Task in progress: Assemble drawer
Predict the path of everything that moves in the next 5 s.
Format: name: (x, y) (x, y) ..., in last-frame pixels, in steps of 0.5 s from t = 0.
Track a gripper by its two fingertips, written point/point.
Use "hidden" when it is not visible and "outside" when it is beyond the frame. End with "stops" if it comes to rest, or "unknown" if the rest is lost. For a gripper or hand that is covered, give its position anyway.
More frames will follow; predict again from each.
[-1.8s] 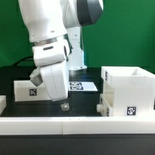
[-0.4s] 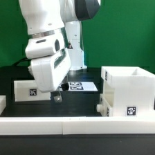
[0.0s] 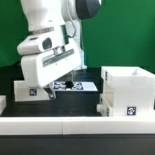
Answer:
white drawer with knob: (32, 90) (32, 90) (32, 90) (32, 90) (32, 90) (32, 90) (32, 90) (32, 90) (32, 90) (35, 90) (45, 89)
gripper: (55, 98)/(68, 89) (53, 95)/(73, 87) (48, 91)/(71, 84) (44, 82)/(67, 79) (44, 82)/(66, 78) (39, 81)/(60, 78) (40, 84)/(60, 81) (38, 90)/(59, 87) (39, 93)/(55, 91) (46, 92)/(48, 92) (52, 91)/(53, 90)

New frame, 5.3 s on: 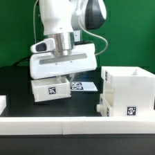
white drawer with knob: (51, 89) (58, 88) (65, 87) (68, 88) (72, 88) (76, 89) (82, 91) (84, 92) (87, 92) (89, 93) (91, 94)
gripper: (67, 89)/(68, 88) (78, 85)/(80, 84) (75, 85)/(76, 85) (73, 85)/(74, 85) (67, 87)/(67, 86) (68, 87)/(68, 87) (72, 90)/(72, 89) (75, 91)/(75, 91) (76, 91)/(76, 91) (79, 92)/(79, 92) (82, 92)/(82, 92)

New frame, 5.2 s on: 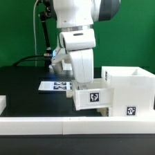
white drawer with knob: (92, 94) (95, 94) (97, 94) stops
gripper: (83, 92)/(82, 92) (87, 93)/(87, 92) (88, 93)/(88, 92) (88, 93)/(87, 92) (88, 93)/(87, 92) (88, 93)/(87, 92) (87, 94)/(84, 89) (83, 78)/(78, 73) (70, 86)/(66, 79) (63, 92)/(60, 85) (75, 101)/(70, 92)

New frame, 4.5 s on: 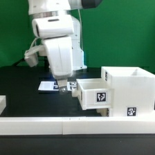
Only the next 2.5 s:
white drawer with knob: (98, 94) (98, 94) (103, 93) (109, 93) (120, 93) (123, 93)
gripper: (63, 92)/(60, 85) (75, 101)/(70, 92) (87, 102)/(81, 93) (89, 103)/(84, 94) (101, 103)/(95, 94) (104, 103)/(98, 94)

